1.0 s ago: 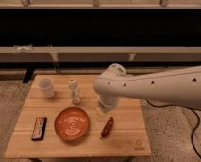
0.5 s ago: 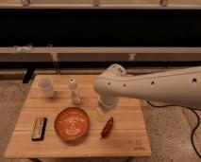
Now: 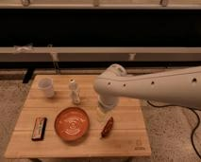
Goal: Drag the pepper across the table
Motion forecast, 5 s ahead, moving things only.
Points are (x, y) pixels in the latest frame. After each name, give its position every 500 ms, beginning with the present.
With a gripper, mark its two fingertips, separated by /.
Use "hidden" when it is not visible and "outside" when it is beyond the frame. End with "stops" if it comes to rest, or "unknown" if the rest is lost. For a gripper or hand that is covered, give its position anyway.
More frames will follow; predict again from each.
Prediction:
dark red pepper: (107, 128) (107, 128) (107, 128) (107, 128) (107, 128) (107, 128) (107, 128) (109, 128) (112, 131) (116, 127) (118, 119)
robot's right gripper: (99, 121)/(113, 105) (99, 121)/(113, 105) (99, 121)/(113, 105) (98, 119)/(113, 105) (100, 116)/(117, 107) (101, 118)/(119, 113) (101, 123)/(118, 119) (105, 124)/(117, 122) (113, 121)/(114, 121) (115, 117)/(116, 117) (117, 110)/(118, 109)

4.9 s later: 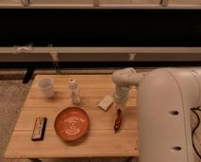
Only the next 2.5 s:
dark red pepper: (118, 120) (118, 114) (119, 108) (121, 103) (122, 100) (125, 100)
robot's right gripper: (117, 111)/(118, 111) (117, 105)/(118, 105) (118, 102)/(120, 102) (115, 95)/(127, 94) (113, 91)/(131, 89) (114, 89)/(132, 86)

